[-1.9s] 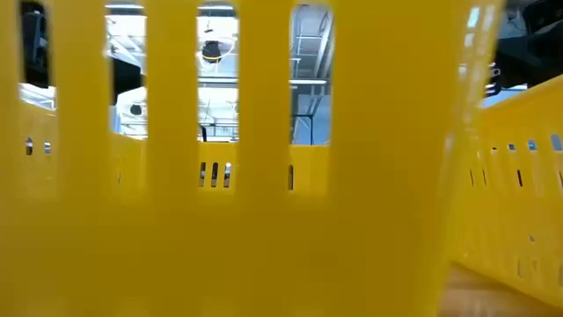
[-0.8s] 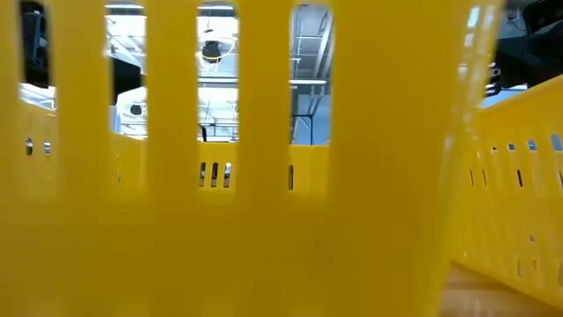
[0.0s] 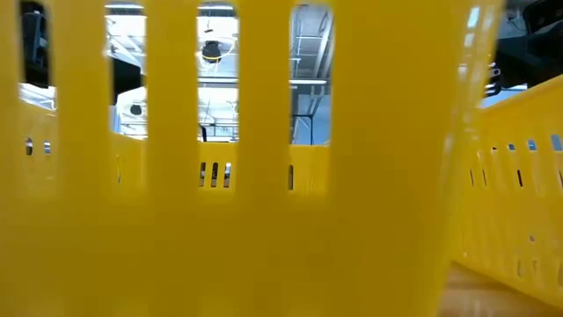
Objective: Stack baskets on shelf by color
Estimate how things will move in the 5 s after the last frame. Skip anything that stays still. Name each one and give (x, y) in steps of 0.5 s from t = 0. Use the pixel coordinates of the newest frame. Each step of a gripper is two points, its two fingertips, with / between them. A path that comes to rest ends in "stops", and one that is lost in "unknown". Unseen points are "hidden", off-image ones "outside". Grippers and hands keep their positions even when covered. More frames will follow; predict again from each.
left gripper: (151, 76)/(151, 82) (151, 76)/(151, 82) (151, 76)/(151, 82) (144, 68)/(146, 85) (150, 72)/(150, 94) (151, 75)/(151, 96) (151, 78)/(151, 99) (151, 81)/(151, 98) (151, 84)/(151, 94) stops
right gripper: (444, 77)/(444, 83) (444, 77)/(444, 83) (444, 77)/(444, 83) (444, 72)/(444, 86) (453, 40)/(457, 60) (457, 46)/(463, 65) (460, 52)/(468, 70) (466, 60)/(475, 75) (472, 68)/(483, 79) (477, 75)/(490, 81) (480, 77)/(491, 82)

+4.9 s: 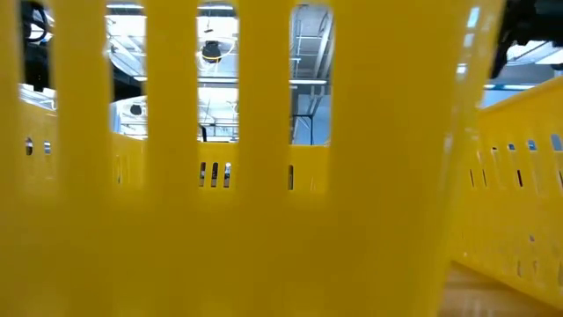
green plastic basket: hidden hidden hidden hidden hidden hidden hidden (471, 119) hidden (361, 13) (313, 69)
right gripper: (479, 75)/(492, 79) (483, 88)/(490, 91) (482, 105)/(497, 106) (473, 132)/(495, 134) (458, 153)/(481, 155) (449, 164)/(466, 166) (450, 171)/(457, 173) (473, 142)/(480, 143) (454, 65)/(460, 67) (378, 4)/(384, 6) (336, 69)/(341, 69)

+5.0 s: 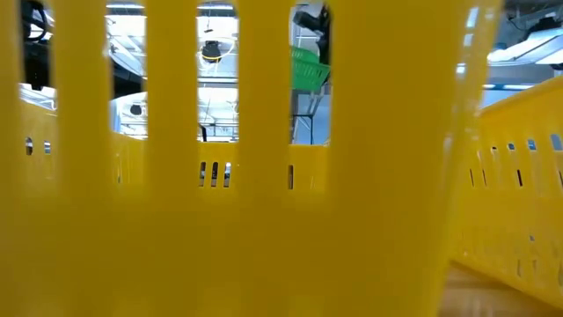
green plastic basket: (313, 69) (315, 84) (322, 112) (327, 130) (330, 134) (333, 135) (323, 126) (313, 119) hidden hidden hidden
right gripper: (336, 69)/(341, 69) (345, 83)/(350, 83) (348, 111)/(353, 111) (351, 130)/(356, 130) (352, 133)/(358, 133) (353, 134)/(358, 134) (340, 126)/(346, 126) (329, 124)/(335, 124) (330, 143)/(336, 143) (331, 162)/(337, 162) (340, 169)/(346, 169)

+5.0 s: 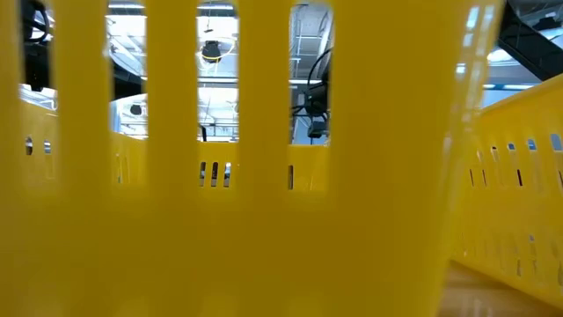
right gripper: (340, 169)/(346, 169) (341, 171)/(356, 171) (340, 171)/(355, 171) (334, 163)/(351, 163) (329, 155)/(346, 155) (322, 139)/(340, 137) (299, 131)/(307, 134) (310, 142)/(319, 144) (320, 153)/(330, 154) (330, 160)/(340, 160) (334, 141)/(343, 140)

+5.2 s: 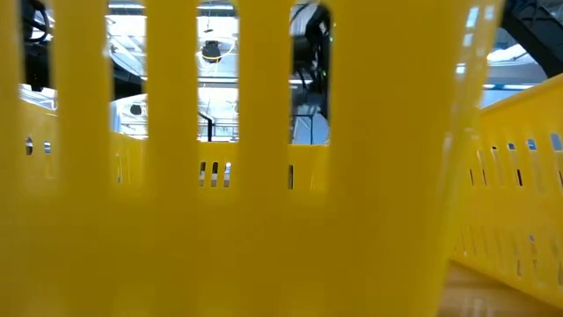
right gripper: (334, 130)/(343, 129) (334, 113)/(341, 109) (324, 131)/(331, 129) (314, 149)/(321, 148) (310, 157)/(317, 157) (315, 149)/(320, 147) (309, 143)/(314, 142) (296, 138)/(301, 139) (304, 143)/(308, 143) (311, 147)/(316, 146) (318, 151)/(324, 150)

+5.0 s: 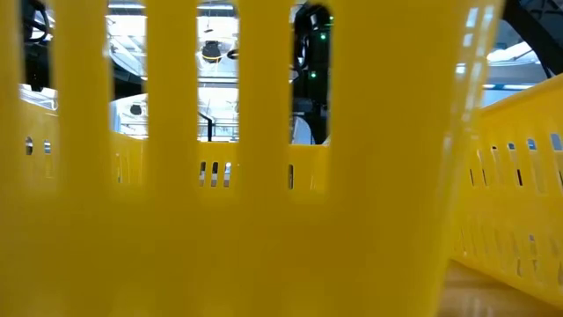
right gripper: (318, 151)/(324, 150) (337, 149)/(343, 147) (350, 148)/(356, 146) (358, 147)/(364, 145) (364, 148)/(371, 146) (369, 151)/(375, 149) (365, 156)/(374, 154) (351, 145)/(363, 144) (330, 141)/(345, 139) (329, 139)/(345, 137) (343, 139)/(357, 137)

